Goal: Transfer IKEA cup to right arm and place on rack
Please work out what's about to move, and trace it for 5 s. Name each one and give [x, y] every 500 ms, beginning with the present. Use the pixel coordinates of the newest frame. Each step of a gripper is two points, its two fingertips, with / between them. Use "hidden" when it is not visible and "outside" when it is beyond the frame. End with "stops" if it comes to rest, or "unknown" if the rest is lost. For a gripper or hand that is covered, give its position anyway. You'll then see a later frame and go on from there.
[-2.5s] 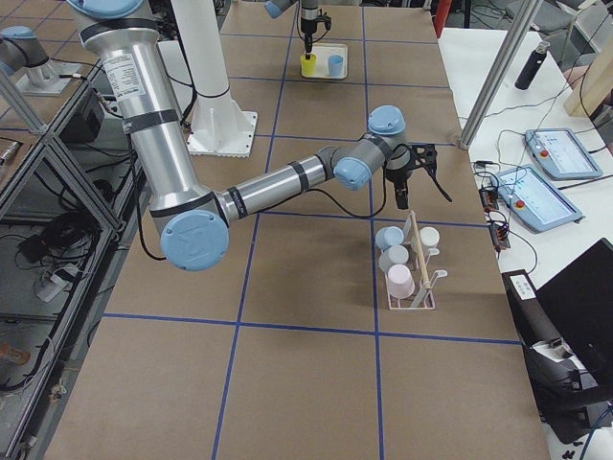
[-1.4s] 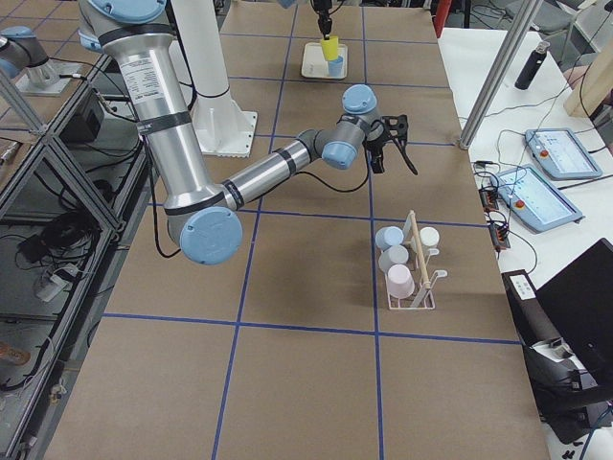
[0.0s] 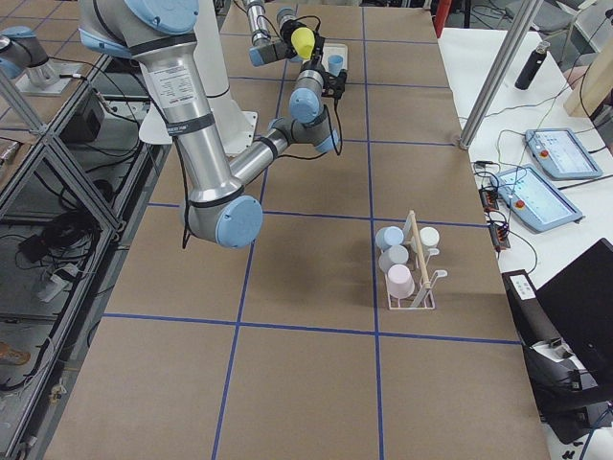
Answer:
yellow cup: [304, 41] [302, 42] [300, 43] [299, 43] [300, 43] [304, 44] [327, 65] [370, 108] [414, 150] [442, 185] [461, 216]
robot's left gripper: [299, 53]/[299, 52] [293, 48]/[293, 47] [294, 54]/[295, 53] [295, 55]/[295, 55] [295, 57]/[296, 54] [293, 61]/[302, 42] [304, 60]/[313, 39] [308, 58]/[317, 37] [309, 59]/[317, 39] [309, 61]/[317, 41] [309, 65]/[318, 45]
robot's right gripper: [322, 42]/[316, 68] [311, 36]/[305, 61] [307, 36]/[301, 60] [303, 38]/[297, 60] [301, 40]/[296, 57] [303, 39]/[298, 57] [321, 46]/[317, 64] [362, 97]/[360, 117] [408, 139]/[408, 162] [444, 167]/[450, 189] [457, 202]/[466, 221]

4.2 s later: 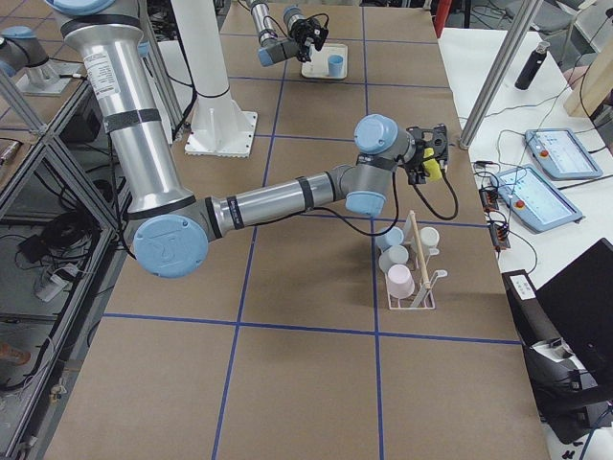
yellow cup: [431, 167] [450, 198] [461, 224] [451, 237] [443, 247] [437, 254] [431, 260] stops
robot's left gripper: [309, 60]/[317, 40] [309, 62]/[317, 42] [309, 66]/[318, 46] [309, 67]/[318, 48] [310, 68]/[318, 49] [310, 68]/[318, 49] [310, 68]/[318, 49] [311, 67]/[318, 47] [318, 69]/[322, 51] [341, 67]/[342, 58] [356, 58]/[355, 59]
robot's right gripper: [426, 151]/[427, 174] [452, 179]/[460, 199] [455, 215]/[463, 235] [446, 228]/[451, 249] [441, 234]/[444, 255] [439, 235]/[442, 256] [435, 237]/[438, 258] [433, 232]/[437, 260] [435, 221]/[439, 249] [432, 213]/[435, 242] [428, 216]/[430, 244]

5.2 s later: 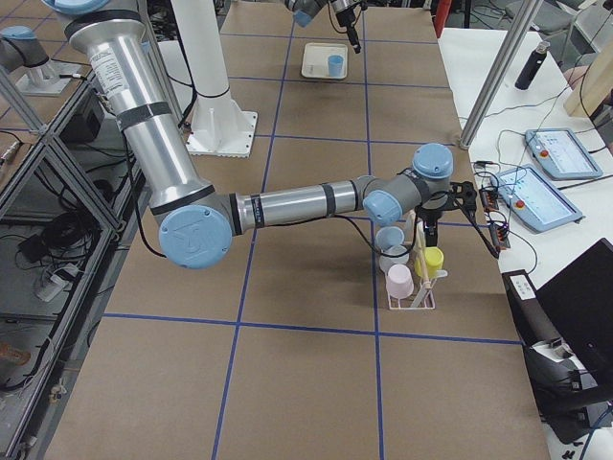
light blue cup: [335, 65] [335, 65] [335, 65] [335, 65] [335, 65] [339, 59] [344, 49] [340, 43] [331, 40] [321, 36] [316, 32]
robot's left gripper: [357, 51]/[356, 55] [346, 47]/[344, 54] [338, 51]/[337, 59] [335, 62]/[334, 69] [334, 67]/[333, 71] [333, 68]/[333, 68] [341, 51]/[341, 51] [347, 50]/[347, 50] [335, 53]/[335, 52] [319, 51]/[320, 50] [314, 47]/[315, 46]
robot's right gripper: [427, 215]/[430, 243] [426, 215]/[429, 242] [424, 212]/[427, 240] [423, 212]/[426, 239] [423, 212]/[426, 239] [423, 211]/[426, 238] [423, 203]/[425, 230] [414, 168]/[411, 195] [400, 127]/[393, 155] [376, 92]/[373, 121] [353, 64]/[354, 93]

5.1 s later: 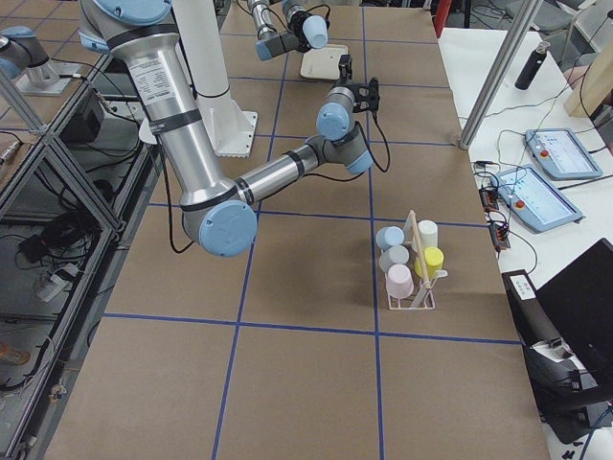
light blue cup: [315, 32] [315, 34] [315, 35] [315, 36] [315, 37] [315, 37] [315, 38] [315, 39] [315, 40] [314, 42] [312, 45]
robot's left gripper: [314, 47]/[314, 46] [313, 49]/[314, 48] [315, 52]/[315, 51] [315, 53]/[315, 53] [314, 56]/[314, 55] [314, 56]/[315, 55] [315, 57]/[315, 56] [315, 58]/[316, 57] [313, 64]/[319, 50] [313, 64]/[320, 49] [311, 59]/[317, 44]
robot's right gripper: [349, 61]/[351, 90] [331, 42]/[335, 70] [326, 34]/[332, 61] [322, 36]/[331, 61] [320, 34]/[329, 60] [319, 33]/[328, 58] [318, 34]/[326, 57] [318, 36]/[325, 56] [318, 36]/[324, 55] [316, 37]/[323, 56] [314, 40]/[321, 59]

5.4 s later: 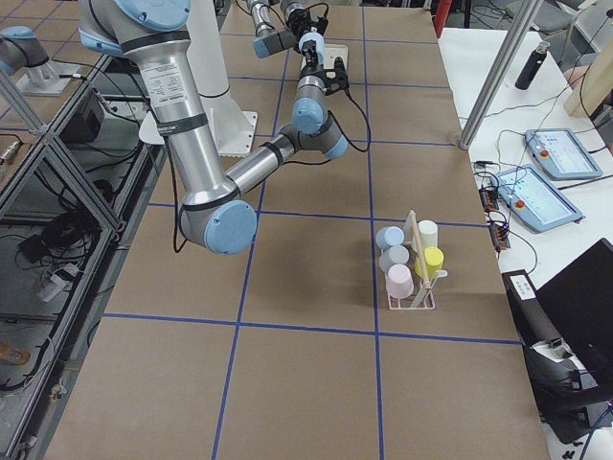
light blue cup: [311, 47] [337, 60] [362, 73] [402, 116] [436, 160] [448, 207] [451, 241] [446, 261] [444, 264] [443, 267] [442, 270]
robot's left gripper: [309, 53]/[315, 38] [308, 55]/[317, 33] [312, 53]/[321, 29] [314, 54]/[323, 30] [315, 58]/[324, 34] [316, 59]/[325, 36] [316, 61]/[325, 38] [316, 63]/[325, 41] stops
robot's right gripper: [314, 43]/[320, 62] [323, 49]/[329, 68] [360, 68]/[366, 89] [402, 104]/[407, 127] [435, 149]/[441, 171] [451, 193]/[464, 212] [456, 230]/[471, 249] [448, 245]/[461, 265] [447, 248]/[460, 267] [446, 253]/[459, 272] [445, 256]/[458, 275]

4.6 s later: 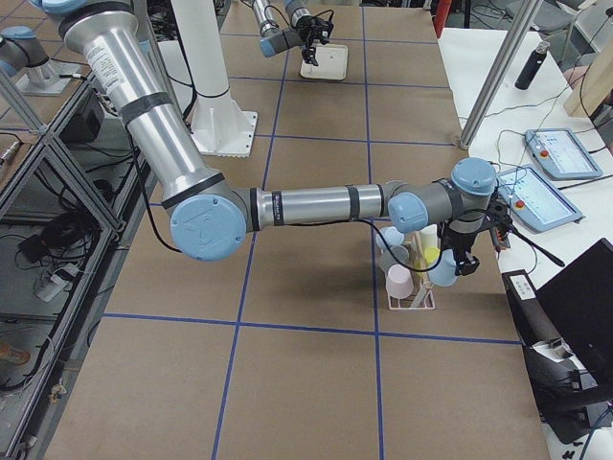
light blue cup: [443, 268] [441, 271] [440, 274] [439, 277] [437, 279] [437, 283] stops
robot's left gripper: [316, 65]/[326, 44] [316, 66]/[326, 44] [316, 66]/[326, 44] [316, 65]/[326, 44] [317, 65]/[326, 43] [317, 65]/[326, 43] [324, 68]/[330, 48] [351, 56]/[353, 49] [369, 24]/[367, 31] outside/[359, 11] outside/[349, 5]
robot's right gripper: [446, 254]/[458, 273] [444, 257]/[457, 276] [441, 260]/[454, 279] [438, 262]/[450, 281] [435, 265]/[447, 284] [434, 259]/[451, 285] [432, 247]/[449, 272] [410, 241]/[424, 267] [402, 241]/[416, 268] [400, 244]/[411, 272] [393, 251]/[402, 280]

